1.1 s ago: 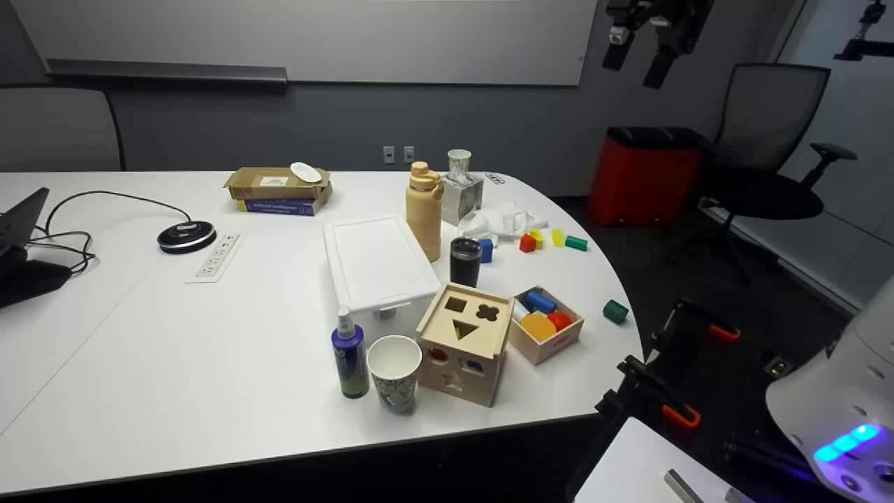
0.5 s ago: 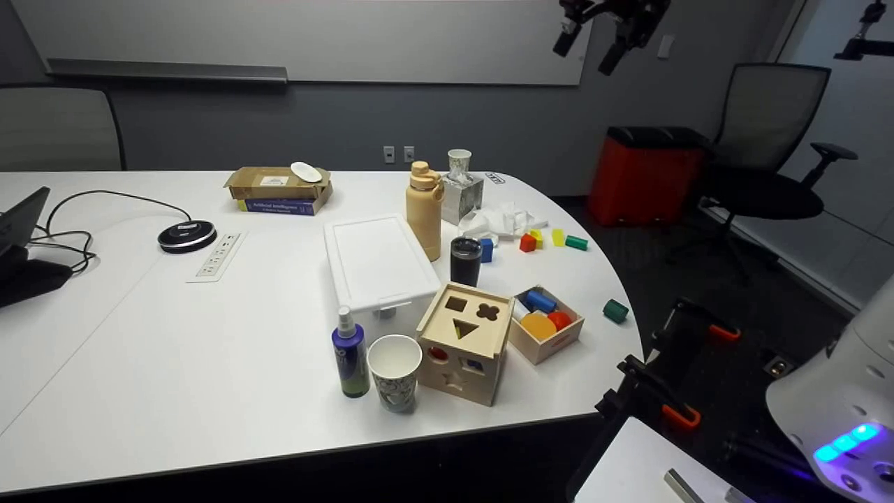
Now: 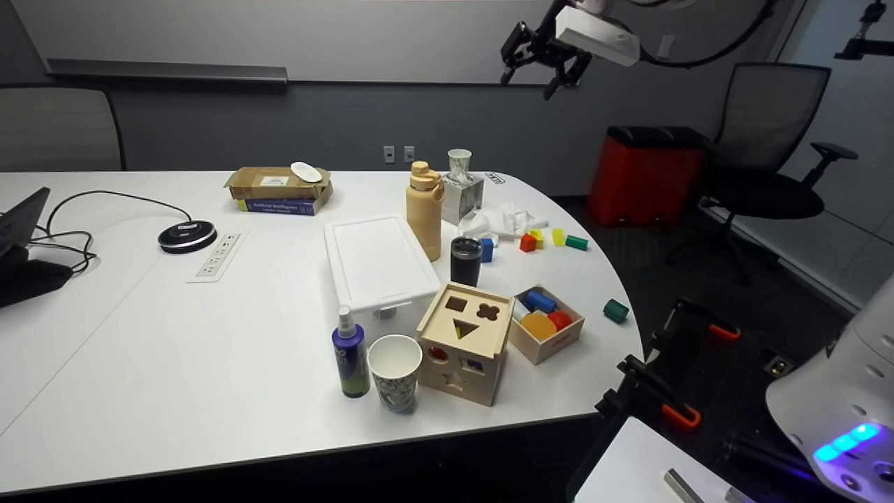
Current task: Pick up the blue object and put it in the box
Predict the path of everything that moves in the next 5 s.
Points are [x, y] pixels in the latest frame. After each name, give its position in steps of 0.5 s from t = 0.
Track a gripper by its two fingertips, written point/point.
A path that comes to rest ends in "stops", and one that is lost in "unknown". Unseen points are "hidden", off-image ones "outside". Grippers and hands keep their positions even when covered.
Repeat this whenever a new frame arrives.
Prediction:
blue block: [485, 251] [485, 251] [485, 251] [485, 251] [485, 251] [485, 251] [485, 251] [485, 251] [481, 245] [473, 223] [470, 209]
gripper: [544, 96]/[505, 84] [541, 152]/[506, 150] [511, 192]/[478, 191] [514, 215]/[481, 216] [513, 234]/[481, 236] [508, 236]/[476, 239] [507, 242]/[476, 247] [495, 247]/[479, 249] [488, 245]/[477, 246] [481, 211]/[469, 213] [475, 201]/[464, 203]

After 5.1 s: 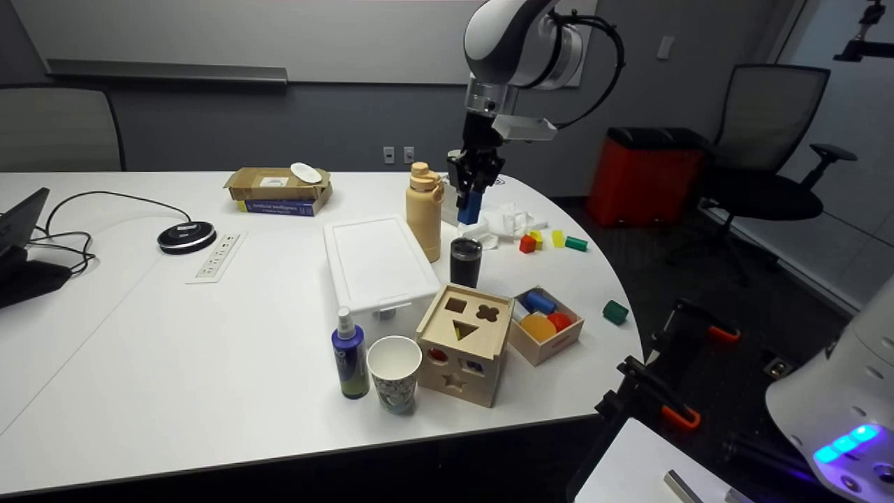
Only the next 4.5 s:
blue block: [469, 207] [478, 261] [479, 281] [468, 288] [462, 295] [458, 296] [456, 297] [457, 300] hidden hidden
gripper: [473, 205]/[462, 207] [480, 257]/[473, 263] [479, 275]/[475, 283] [467, 281]/[463, 289] [462, 286]/[459, 296] [457, 287]/[454, 296] [455, 285]/[452, 295] [457, 286]/[454, 296] [456, 270]/[446, 294] [450, 248]/[436, 274]

